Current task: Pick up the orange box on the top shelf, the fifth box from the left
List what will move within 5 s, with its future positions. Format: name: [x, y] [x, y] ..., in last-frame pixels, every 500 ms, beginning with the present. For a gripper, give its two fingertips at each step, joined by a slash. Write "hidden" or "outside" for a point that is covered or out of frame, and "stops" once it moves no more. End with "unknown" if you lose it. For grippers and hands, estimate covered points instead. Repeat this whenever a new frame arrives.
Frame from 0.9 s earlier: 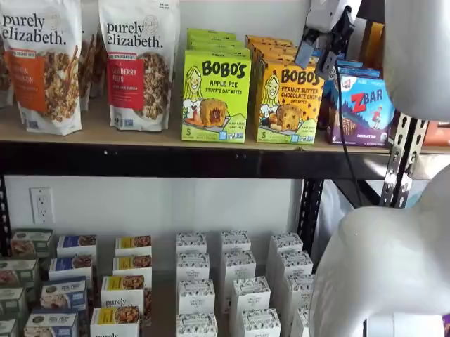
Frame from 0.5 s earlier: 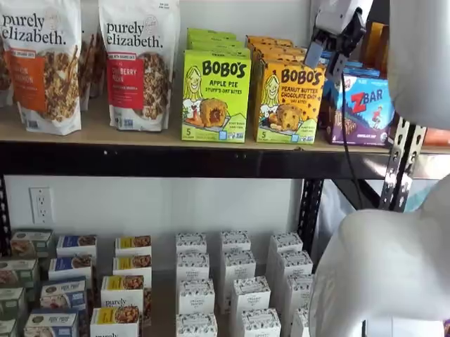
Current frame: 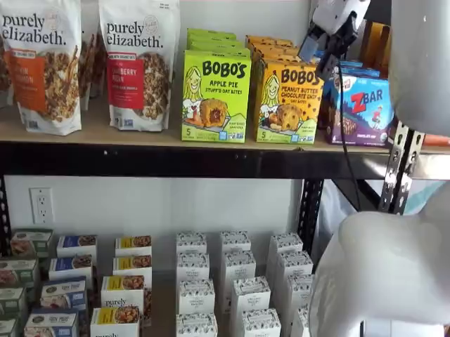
robot gripper: [304, 59]/[321, 77] [299, 48]/[312, 73] [297, 41]/[307, 69] [300, 44]/[311, 70] [298, 43]/[310, 67] [294, 42]/[305, 66] [294, 46]/[307, 68] [292, 51]/[305, 71] [286, 57]/[300, 75] [279, 61]/[293, 81] [275, 65]/[287, 86]

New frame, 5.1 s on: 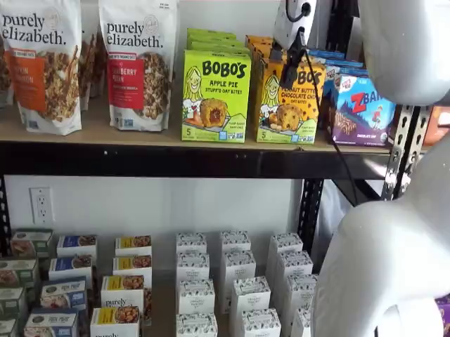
robot gripper: [274, 66]/[285, 87] [275, 69]/[286, 91] [276, 72]/[284, 90] [276, 74]/[281, 88] [276, 74]/[280, 88] [276, 75]/[280, 88] [276, 75]/[281, 88] [277, 75]/[281, 89] [278, 75]/[282, 89] [281, 74]/[285, 88] [284, 73]/[288, 87]

